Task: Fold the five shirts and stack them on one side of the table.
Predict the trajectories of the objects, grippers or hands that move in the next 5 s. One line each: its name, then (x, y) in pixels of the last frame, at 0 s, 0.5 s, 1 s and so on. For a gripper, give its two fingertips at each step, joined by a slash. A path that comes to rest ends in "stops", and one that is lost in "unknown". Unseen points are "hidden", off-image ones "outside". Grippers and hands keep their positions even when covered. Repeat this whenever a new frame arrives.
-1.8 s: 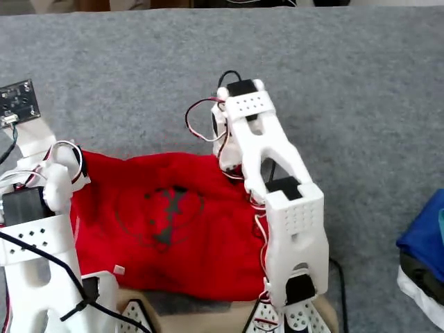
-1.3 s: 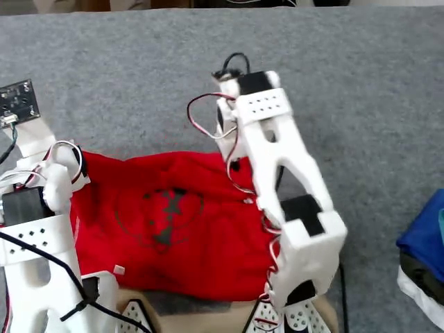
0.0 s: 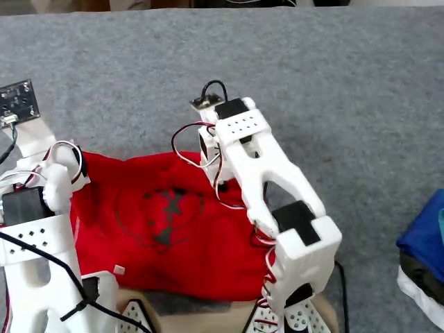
red shirt: (173, 223) (173, 224) (173, 224) (173, 224) (173, 224) (173, 224) (173, 224) (175, 222) (177, 222) (177, 227) (177, 232)
left gripper: (69, 155)/(75, 153) (70, 158)/(76, 155) (71, 159)/(76, 157) (71, 159)/(76, 157) (71, 159)/(76, 157) (71, 159)/(76, 157) (71, 159)/(76, 157) (71, 159)/(76, 157) (71, 159)/(77, 157) (72, 165)/(78, 163) (75, 174)/(80, 172)
right gripper: (223, 188)/(243, 178) (226, 189)/(242, 181) (231, 182)/(244, 177) (228, 184)/(243, 178) (226, 186)/(242, 179) (228, 184)/(241, 179) (234, 184)/(240, 181) (239, 164)/(245, 162) (245, 150)/(251, 149) (244, 184)/(250, 181) (246, 234)/(253, 231)

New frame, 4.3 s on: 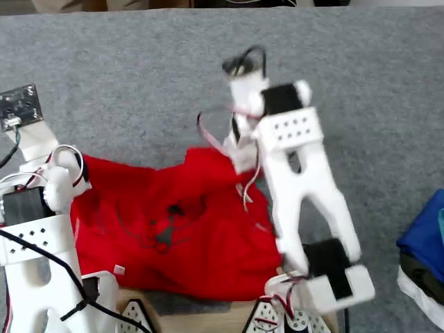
left gripper: (71, 161)/(77, 159) (74, 170)/(79, 168) (75, 174)/(80, 172) stops
right gripper: (243, 164)/(249, 162) (245, 214)/(252, 211) (246, 236)/(260, 227) (247, 232)/(264, 220) (252, 227)/(269, 214) (258, 223)/(274, 211) (259, 226)/(275, 213) (260, 230)/(276, 217) (260, 228)/(276, 215) (256, 235)/(271, 221) (256, 237)/(271, 224)

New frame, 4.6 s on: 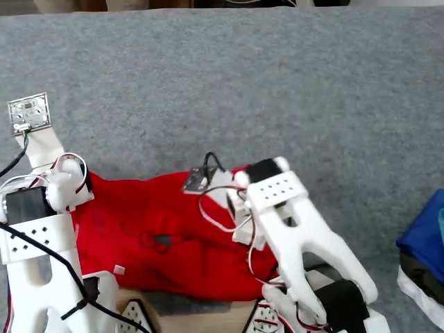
right gripper: (255, 237)/(271, 223) (256, 238)/(271, 224) (257, 239)/(272, 225) (259, 228)/(275, 216) (260, 227)/(276, 215) (258, 231)/(273, 219) (261, 231)/(275, 218) (265, 230)/(279, 217) stops

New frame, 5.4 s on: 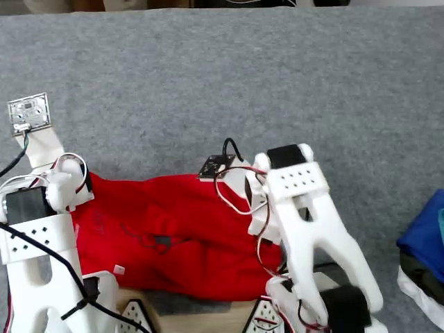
red shirt: (178, 234) (178, 234) (178, 234) (178, 233) (178, 233) (179, 231) (181, 228) (182, 210) (200, 139) (198, 128) (185, 156)
left gripper: (76, 175)/(81, 173) (76, 175)/(81, 173) (76, 175)/(81, 173) (76, 175)/(81, 173) (76, 175)/(81, 173) (76, 175)/(81, 173) (76, 175)/(81, 173) (62, 155)/(68, 153) (19, 109)/(24, 108) (6, 97)/(12, 96) (15, 108)/(21, 106)
right gripper: (268, 228)/(284, 214) (256, 230)/(271, 214) (255, 231)/(268, 216) (255, 229)/(265, 219) (256, 225)/(262, 220) (258, 214)/(263, 209) (261, 197)/(266, 193) (273, 146)/(277, 141) (321, 65)/(326, 59) (328, 55)/(334, 48) (309, 93)/(314, 86)

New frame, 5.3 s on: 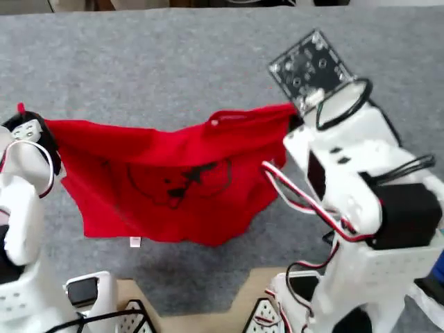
red shirt: (176, 173) (170, 199) (171, 201) (176, 203) stops
left gripper: (20, 114)/(26, 112) (65, 187)/(71, 185) (73, 197)/(78, 194) stops
right gripper: (297, 115)/(302, 108) (273, 201)/(279, 196) (253, 219)/(265, 205) (261, 197)/(276, 180) (264, 210)/(278, 193) (267, 224)/(280, 206) (271, 237)/(282, 216) (272, 247)/(282, 225) (269, 253)/(278, 232) (265, 255)/(274, 235) (263, 242)/(273, 221)

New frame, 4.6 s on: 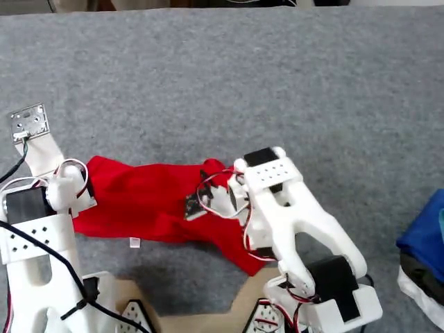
right gripper: (264, 254)/(273, 234) (262, 239)/(273, 218) (266, 255)/(275, 234) (271, 266)/(278, 246) (269, 253)/(278, 234) (269, 249)/(277, 231) (270, 246)/(279, 227) (268, 247)/(277, 228) (265, 252)/(273, 233) (263, 255)/(271, 235) (259, 255)/(268, 237)

